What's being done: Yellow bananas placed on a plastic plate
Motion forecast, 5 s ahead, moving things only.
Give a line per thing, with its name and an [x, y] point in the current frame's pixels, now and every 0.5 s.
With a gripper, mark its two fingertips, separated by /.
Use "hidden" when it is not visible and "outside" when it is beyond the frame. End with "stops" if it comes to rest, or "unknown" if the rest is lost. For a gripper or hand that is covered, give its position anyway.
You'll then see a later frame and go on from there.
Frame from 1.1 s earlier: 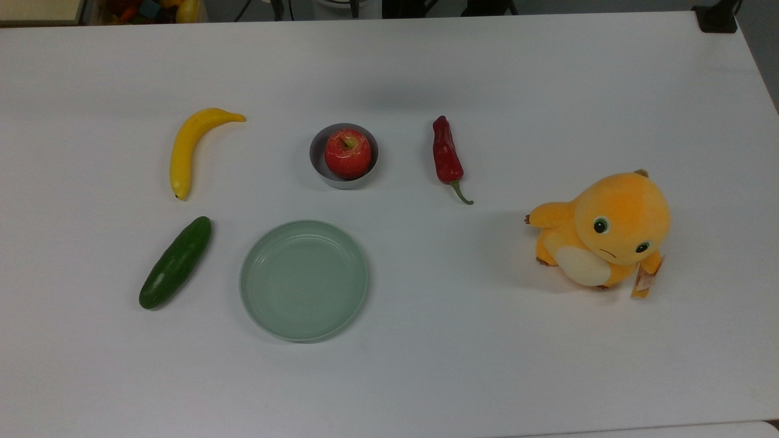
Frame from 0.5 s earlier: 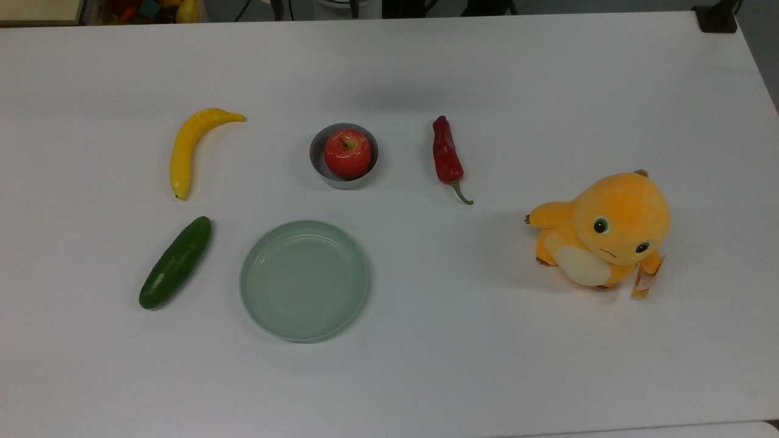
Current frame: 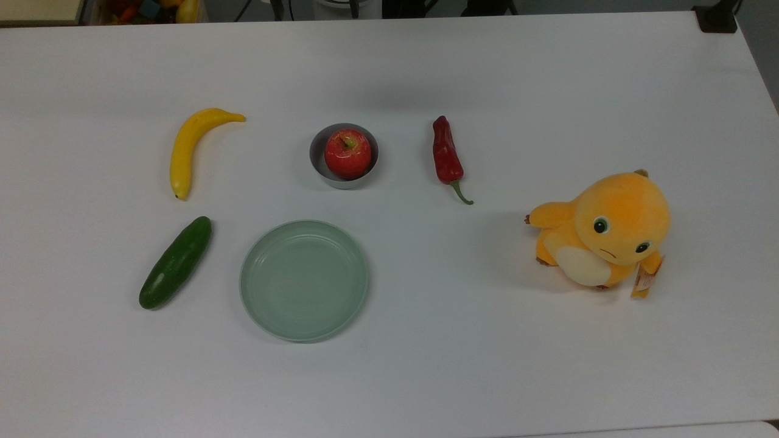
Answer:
yellow banana: [194, 142] [194, 142] [194, 142] [194, 142] [194, 142] [194, 142] [195, 142] [196, 140] [182, 137] [204, 164] [258, 213]
gripper: [283, 17]/[351, 14] [263, 43]/[328, 42] [184, 88]/[247, 96] [159, 127]/[216, 136] [155, 135]/[206, 145] [159, 144]/[209, 151] [166, 148]/[211, 151] [183, 151]/[199, 152] [166, 144]/[183, 145] [176, 164]/[194, 167] [248, 231]/[267, 234]

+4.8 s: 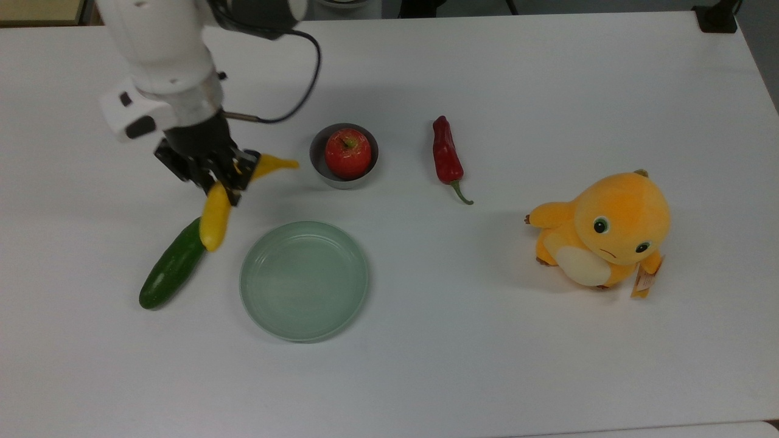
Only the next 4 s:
yellow banana: [235, 190] [282, 238] [309, 269] [311, 273] stops
gripper: [216, 197]/[234, 200] [279, 256]/[298, 258] [292, 276]/[310, 278] [290, 276]/[315, 279] [266, 270]/[322, 278] [248, 199]/[311, 208] [242, 43]/[309, 53] [262, 9]/[329, 13] [262, 40]/[331, 38]

